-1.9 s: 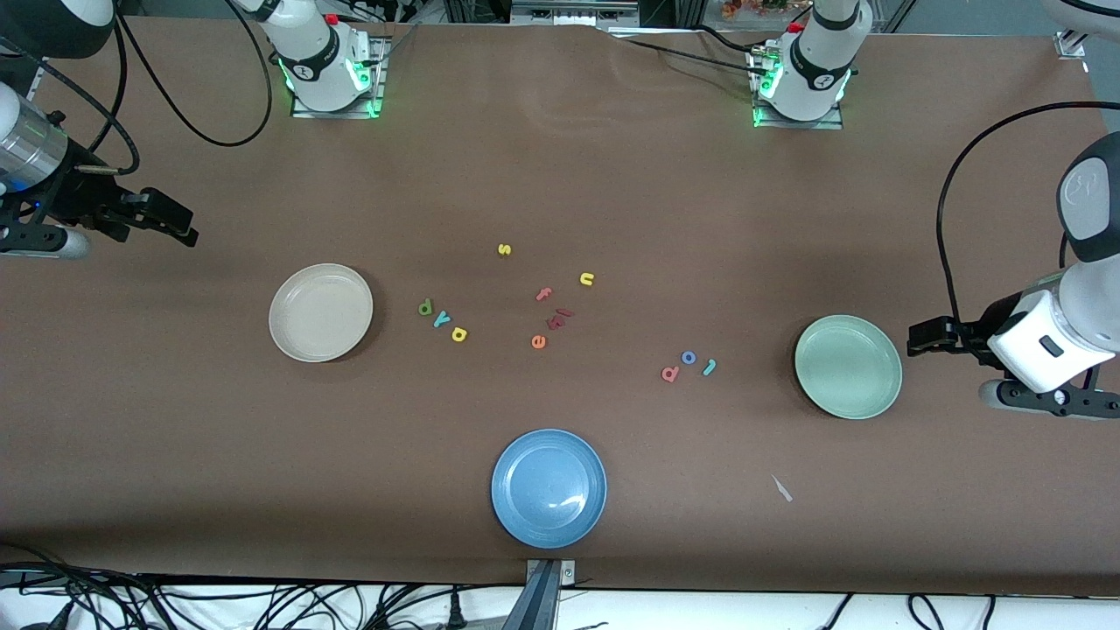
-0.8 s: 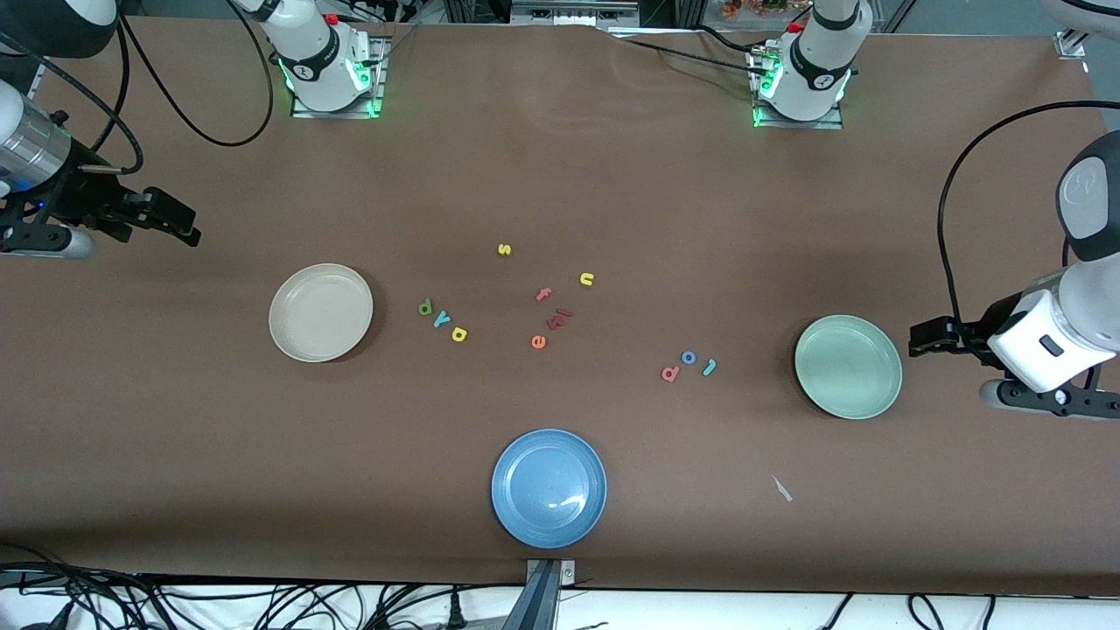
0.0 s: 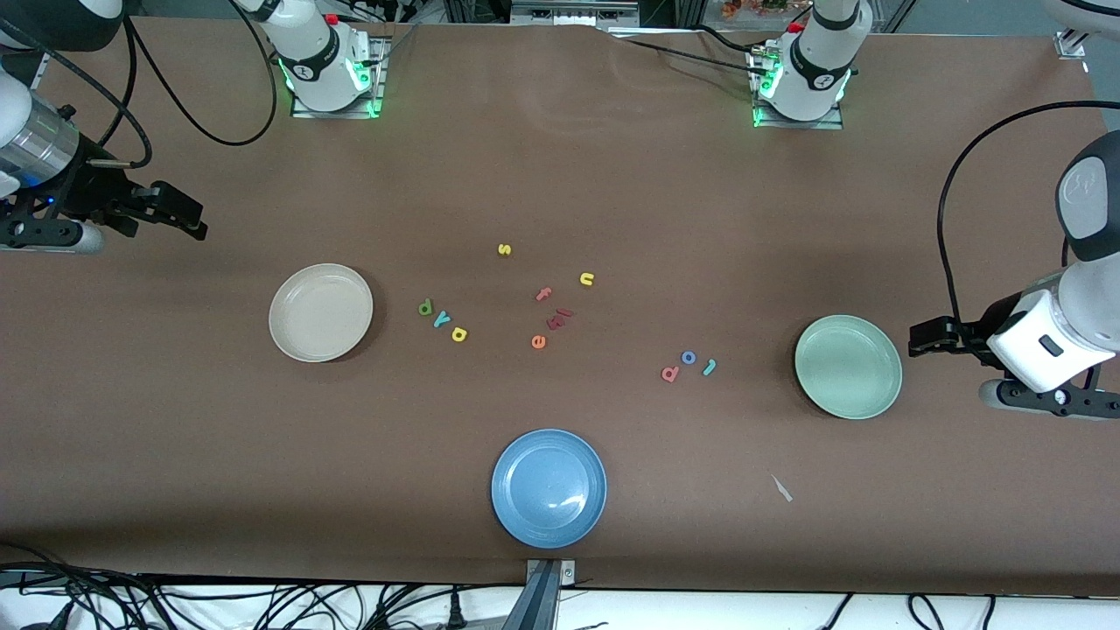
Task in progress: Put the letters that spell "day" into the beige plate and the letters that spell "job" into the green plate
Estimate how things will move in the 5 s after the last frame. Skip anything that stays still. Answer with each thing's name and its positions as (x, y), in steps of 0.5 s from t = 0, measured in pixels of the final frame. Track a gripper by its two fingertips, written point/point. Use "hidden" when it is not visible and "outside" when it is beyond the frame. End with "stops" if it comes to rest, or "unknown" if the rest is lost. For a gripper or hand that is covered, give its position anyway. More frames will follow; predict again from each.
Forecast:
robot's right gripper: (139, 232)/(202, 235) (139, 232)/(202, 234) (139, 231)/(202, 234) (139, 231)/(202, 234) (142, 231)/(205, 233) (142, 231)/(205, 233) (142, 231)/(205, 233) (142, 231)/(205, 233) (143, 231)/(206, 233) (163, 227)/(226, 224) (272, 247)/(330, 231)

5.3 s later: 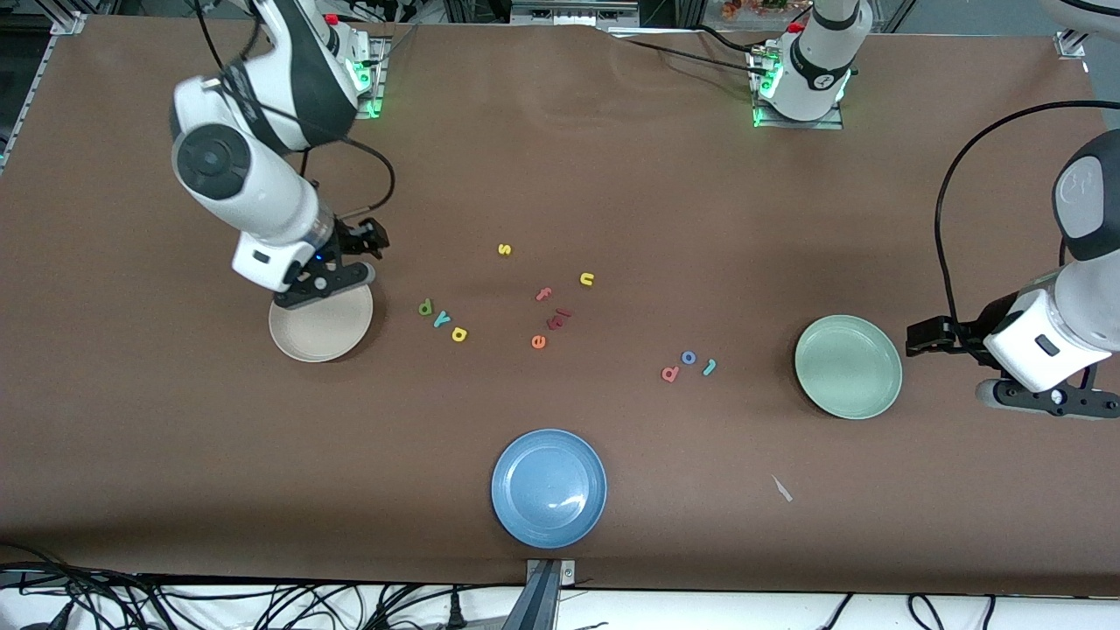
robot's left gripper: (910, 349)/(976, 357) (852, 338)/(907, 346) (758, 361)/(806, 364) (695, 369)/(734, 367) (701, 366)/(723, 366) (704, 365)/(718, 365) (710, 367)/(716, 366) (829, 353)/(836, 353) (878, 357)/(885, 357) (843, 367)/(882, 365) (711, 353)/(751, 343)
robot's right gripper: (329, 272)/(377, 256) (356, 289)/(393, 277) (391, 314)/(423, 303) (405, 312)/(435, 302) (410, 312)/(437, 303) (416, 312)/(428, 308) (369, 313)/(382, 309) (322, 302)/(336, 299) (309, 313)/(354, 303) (359, 306)/(406, 310) (352, 317)/(395, 332)

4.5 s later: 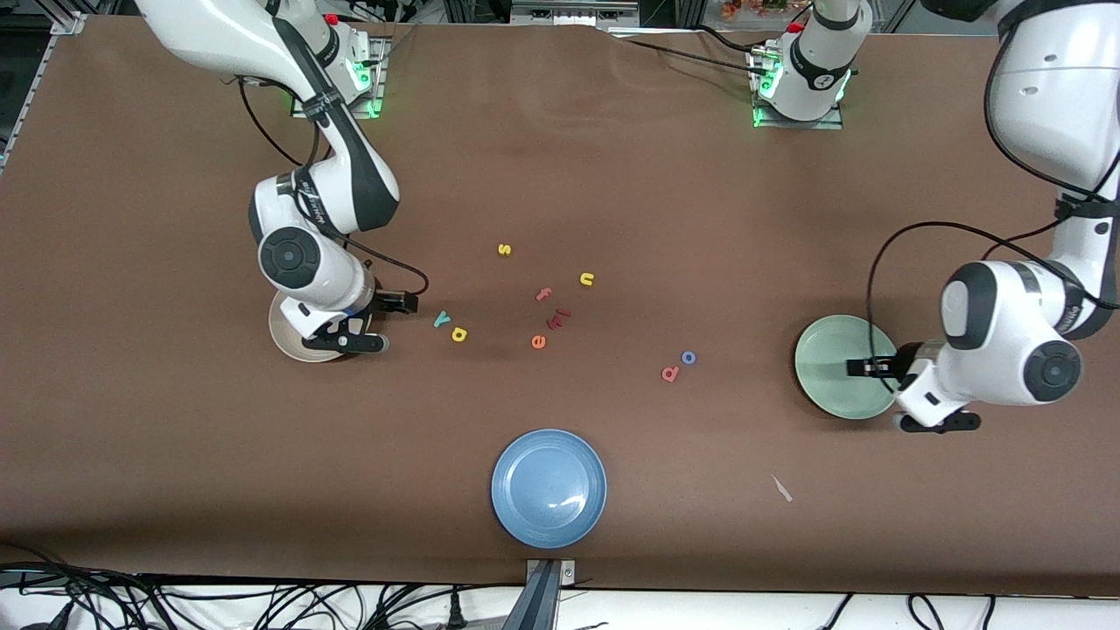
blue letter o: (688, 357) hidden hidden hidden hidden hidden hidden hidden hidden hidden (847, 357)
robot's left gripper: (848, 367)/(885, 365) (716, 353)/(756, 343) (673, 354)/(702, 346) (674, 353)/(698, 348) (676, 359)/(698, 354) (681, 358)/(693, 356) (766, 350)/(779, 347) (852, 351)/(865, 350) (830, 365)/(865, 361) (717, 360)/(761, 344) (651, 357)/(688, 350)
robot's right gripper: (357, 307)/(405, 309) (351, 317)/(394, 331) (418, 309)/(449, 333) (421, 310)/(445, 330) (423, 309)/(445, 326) (437, 311)/(451, 323) (439, 314)/(448, 322) (368, 321)/(379, 328) (306, 296)/(318, 301) (291, 289)/(326, 302) (349, 309)/(393, 323)

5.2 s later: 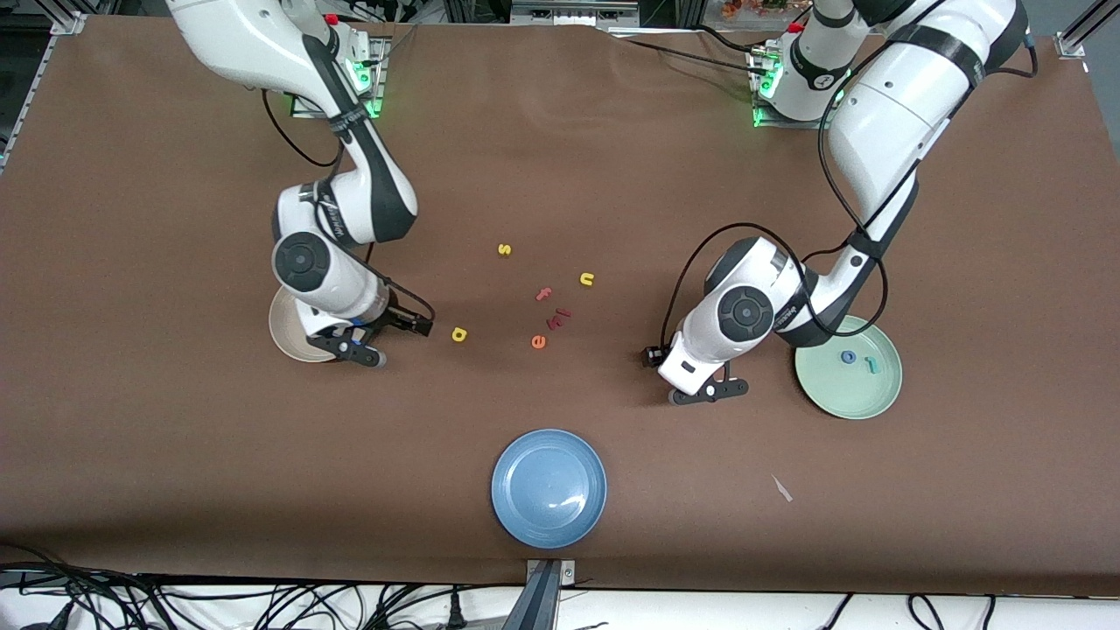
yellow letter a: (459, 334) (459, 334) (459, 334) hidden hidden hidden hidden (313, 315) stops
robot's left gripper: (651, 361)/(688, 355) (653, 374)/(687, 371) (649, 371)/(675, 369) (655, 373)/(678, 371) (666, 375)/(678, 374) (764, 357)/(778, 356) (833, 353)/(845, 352) (809, 361)/(824, 360) (856, 369)/(909, 366) (902, 350)/(968, 346) (909, 351)/(976, 347)
robot's right gripper: (378, 314)/(420, 329) (438, 319)/(469, 333) (443, 326)/(473, 339) (450, 331)/(467, 339) (431, 342)/(443, 347) (309, 324)/(323, 327) (288, 312)/(317, 316) (251, 306)/(306, 310) (182, 303)/(245, 308) (126, 245)/(192, 247) (123, 228)/(188, 228)

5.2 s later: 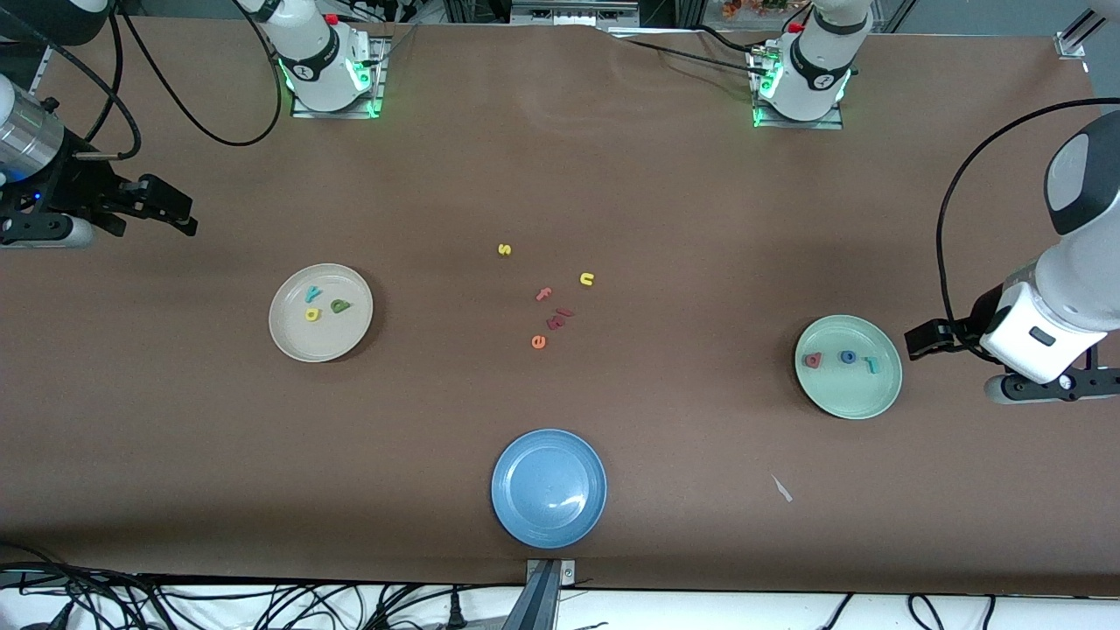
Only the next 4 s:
robot's left gripper: (912, 352)/(979, 347) (911, 352)/(978, 348) (899, 360)/(964, 361) (895, 359)/(963, 368) (901, 352)/(969, 362) stops
robot's right gripper: (127, 231)/(192, 230) (125, 231)/(190, 231) (125, 232)/(190, 232) (125, 232)/(190, 232) (124, 232)/(190, 232) (124, 232)/(190, 232) (121, 232)/(187, 232) (121, 231)/(188, 230) (99, 217)/(169, 216)

